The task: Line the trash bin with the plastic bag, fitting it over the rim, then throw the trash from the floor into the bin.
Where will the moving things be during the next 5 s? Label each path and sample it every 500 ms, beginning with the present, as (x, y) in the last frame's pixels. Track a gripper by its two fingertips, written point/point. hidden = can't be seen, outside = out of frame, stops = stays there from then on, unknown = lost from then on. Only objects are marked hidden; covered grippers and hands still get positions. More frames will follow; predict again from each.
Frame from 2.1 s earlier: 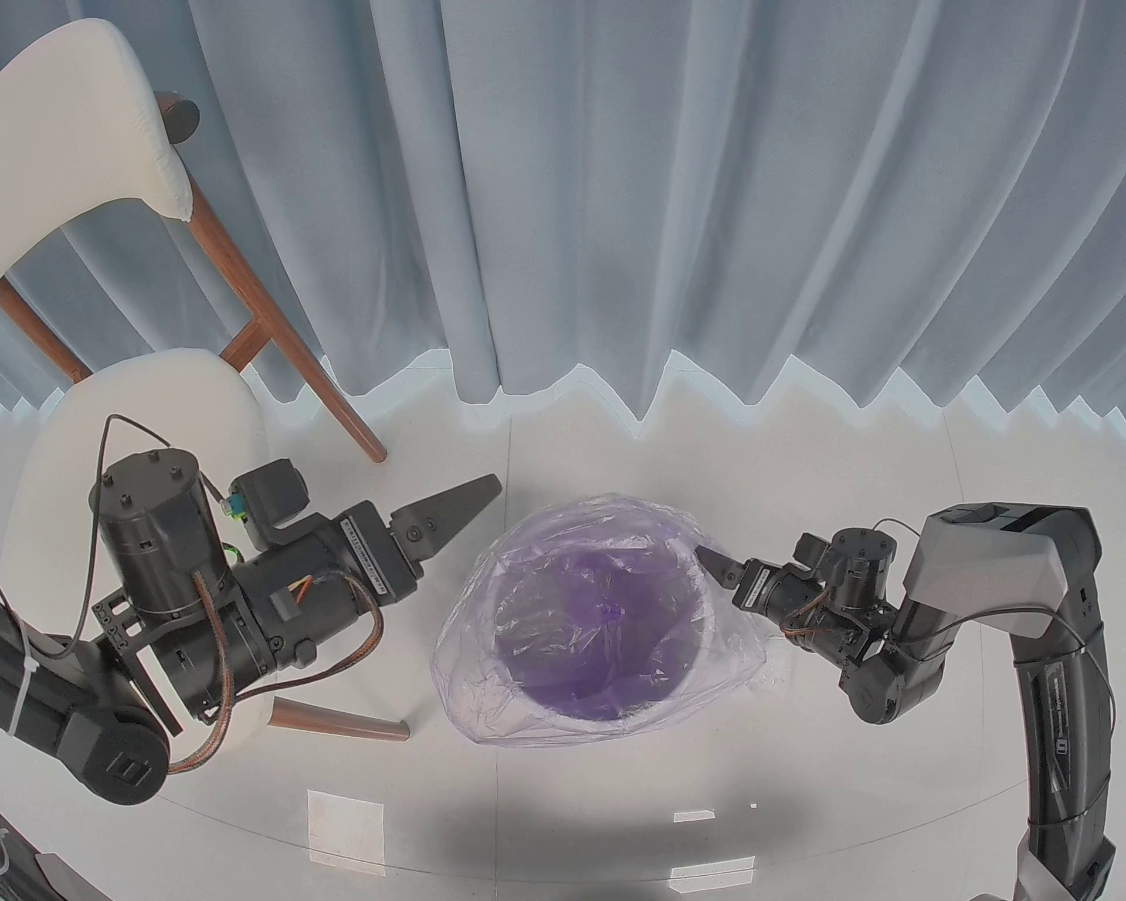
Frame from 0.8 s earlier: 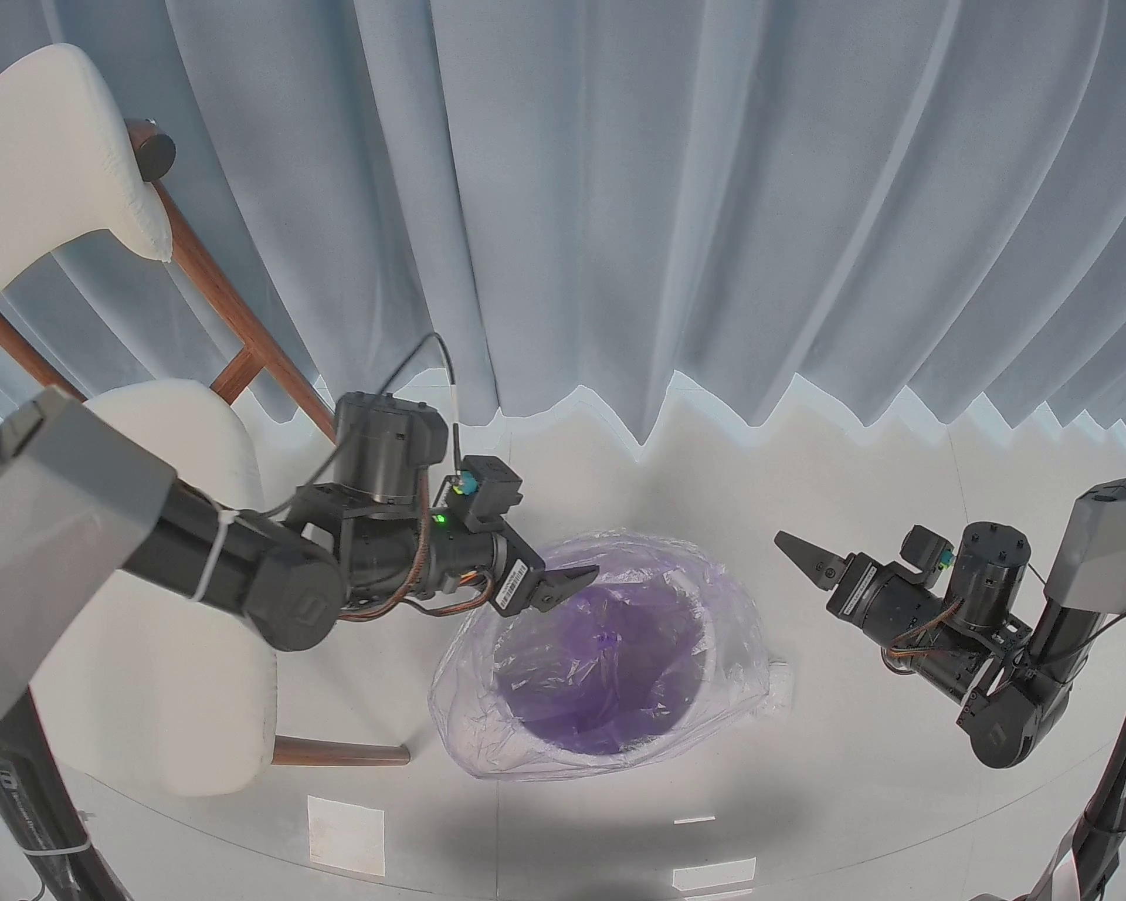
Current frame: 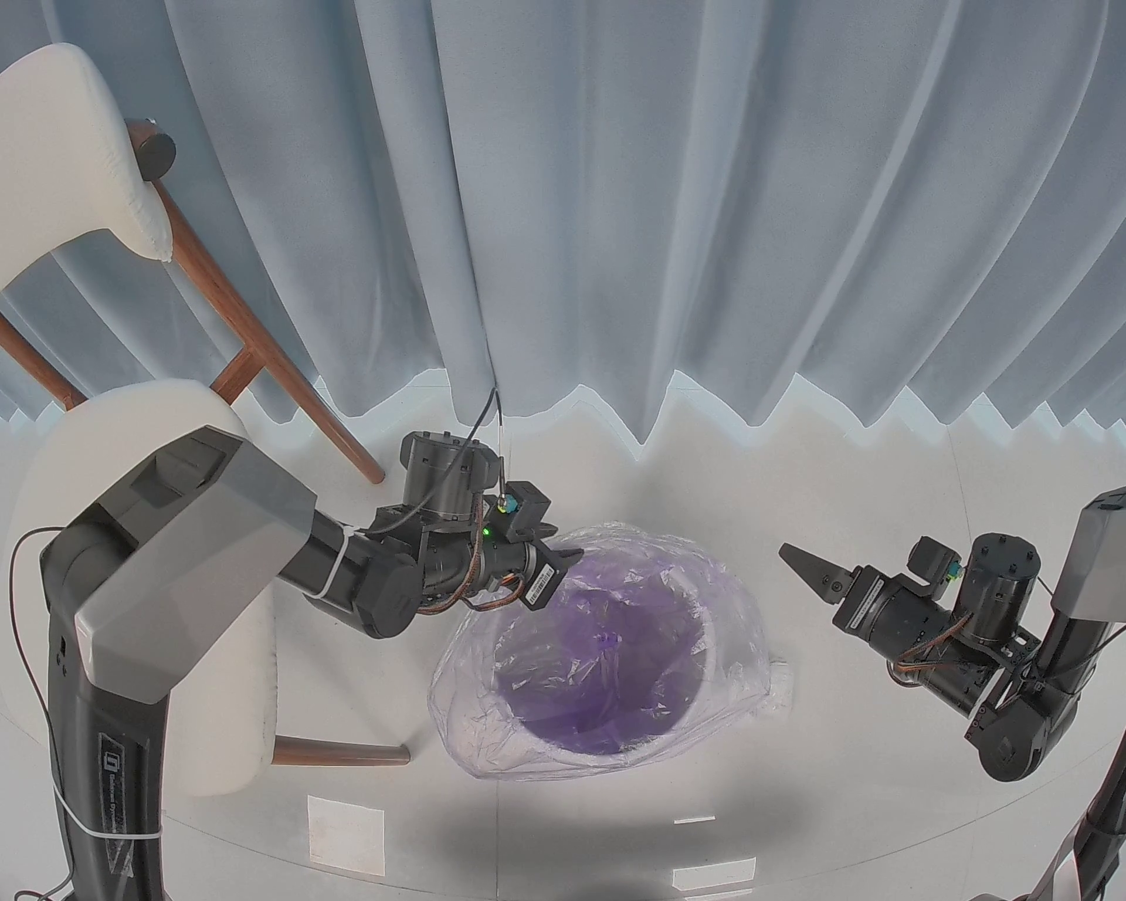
robot's left gripper: (555, 531)/(577, 552) (542, 500)/(545, 502) (528, 516)/(531, 518) (529, 525)/(532, 527) (538, 503)/(542, 505) (527, 515)/(531, 516) (526, 512)/(530, 513) (520, 521)/(524, 520) (515, 549)/(518, 548) (499, 554)/(502, 553) (483, 506)/(486, 504)
robot's right gripper: (787, 555)/(835, 579) (784, 557)/(833, 580) (786, 562)/(835, 585) (758, 651)/(814, 651) (732, 639)/(786, 637) (729, 625)/(758, 624) (740, 609)/(743, 609) (753, 609)/(756, 610) (747, 630)/(750, 631) (737, 643)/(740, 643) (717, 629)/(764, 640)

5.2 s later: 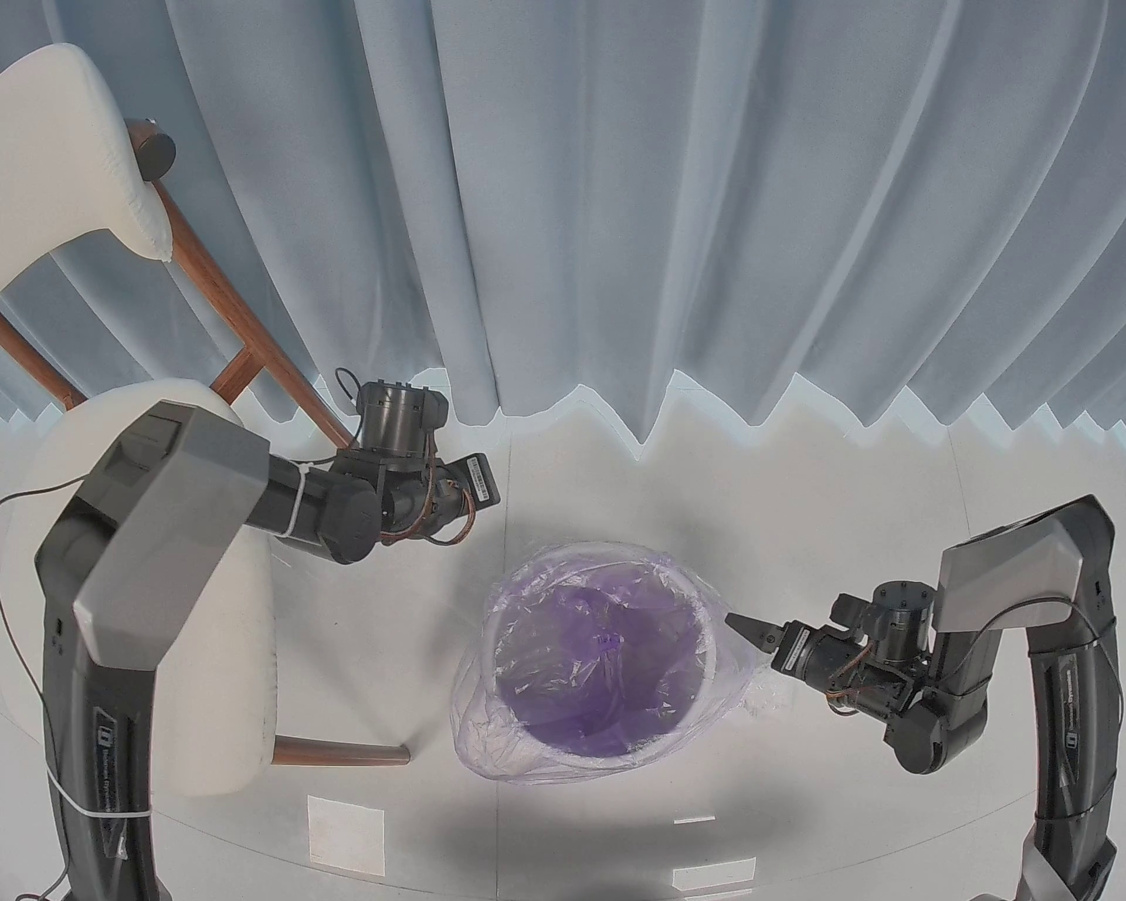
purple plastic bag: (602, 662) (602, 662) (602, 662) (553, 612) (524, 585) (500, 563) stops
crumpled white paper: (758, 681) (758, 681) (758, 681) (719, 655) (694, 637) (672, 621) stops
robot's left gripper: (478, 487)/(481, 486) (425, 480)/(430, 478) (313, 527)/(317, 525) (305, 579)/(308, 577) (382, 735)/(386, 734) (396, 732)/(400, 732) (406, 716)/(411, 715) (382, 725)/(449, 690) (372, 714)/(434, 675) (379, 695)/(438, 655) (408, 680)/(419, 673)
robot's right gripper: (733, 622)/(779, 640) (821, 622)/(864, 650) (891, 608)/(924, 653) (853, 621)/(892, 664) (752, 630)/(803, 665) (665, 637)/(722, 666) (646, 619)/(702, 649) (632, 610)/(687, 640) (615, 599)/(670, 630) (636, 616)/(640, 618) (636, 619)/(640, 621)

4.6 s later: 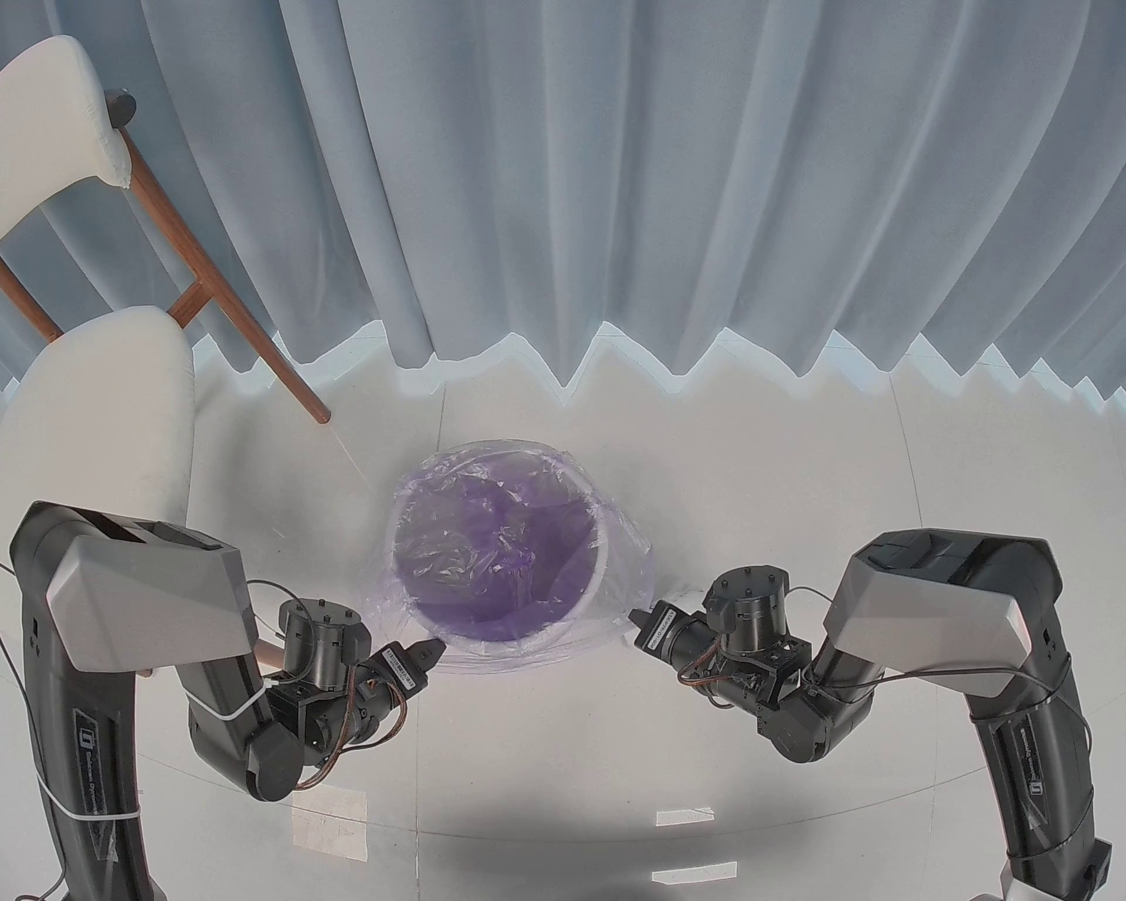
purple plastic bag: (501, 558) (501, 567) (502, 570) (503, 574) (503, 577) (505, 577) (505, 579) (527, 596) (561, 601) (564, 571) (565, 551)
crumpled white paper: (672, 621) (672, 621) (672, 621) (672, 621) (672, 621) (672, 621) (673, 622) (693, 635) (723, 638) (725, 614) (725, 598)
robot's left gripper: (381, 689)/(440, 648) (411, 680)/(415, 678) (406, 695)/(410, 694) (408, 702)/(411, 701) (409, 707)/(412, 706) (355, 713)/(428, 692) (329, 645)/(407, 633) (288, 544)/(374, 542) (270, 538)/(346, 533) (250, 522)/(333, 529) (236, 515)/(319, 518)
robot's right gripper: (636, 617)/(639, 619) (638, 621)/(641, 623) (646, 640)/(649, 641) (655, 651)/(659, 652) (630, 635)/(685, 653) (658, 641)/(725, 663) (710, 622)/(777, 648) (733, 599)/(798, 625) (726, 602)/(788, 628) (712, 582)/(773, 607) (709, 575)/(769, 590)

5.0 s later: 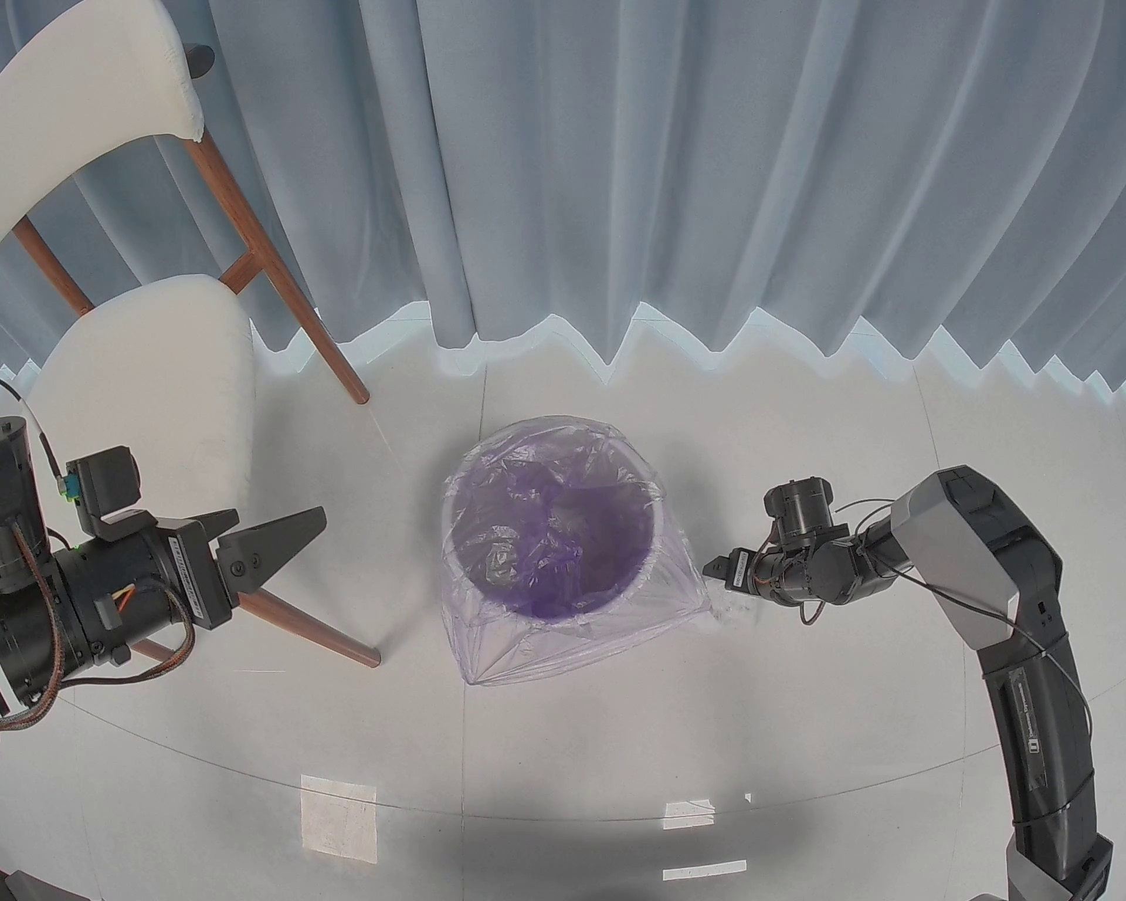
crumpled white paper: (725, 598) (727, 598) (760, 570) (751, 495) (706, 459) (627, 481) (597, 503) (590, 524) (584, 545) stops
robot's left gripper: (236, 515)/(319, 518) (220, 509)/(300, 507) (191, 497)/(271, 489) (109, 450)/(183, 430) (52, 386)/(120, 350) (34, 368)/(104, 334) (29, 379)/(98, 347) (26, 390)/(95, 359) (24, 394)/(93, 364) (9, 441)/(75, 417) (10, 566)/(72, 576)
robot's right gripper: (709, 575)/(769, 590) (726, 590)/(739, 593) (785, 555)/(793, 558) (846, 433)/(856, 435) (737, 439)/(747, 435) (643, 481)/(653, 476) (620, 499)/(630, 495) (606, 506)/(621, 499) (575, 500)/(645, 471) (715, 356)/(790, 352) (970, 352)/(1025, 361)

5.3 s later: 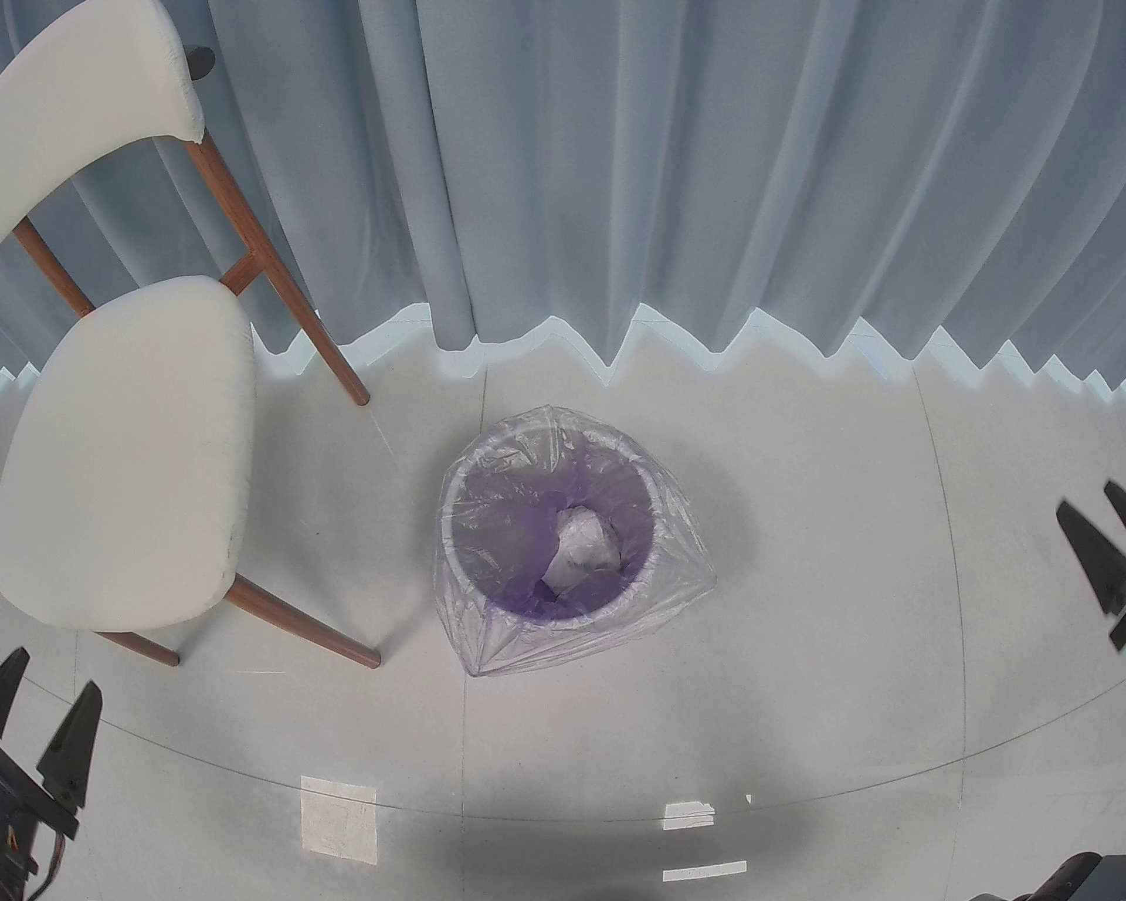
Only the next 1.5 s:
robot's left gripper: (25, 653)/(94, 690) (30, 749)/(102, 768) (59, 761)/(142, 807) (57, 759)/(139, 805)
robot's right gripper: (1064, 516)/(1108, 498) (1051, 747)/(1111, 710) (1052, 763)/(1113, 717) (1059, 756)/(1118, 716)

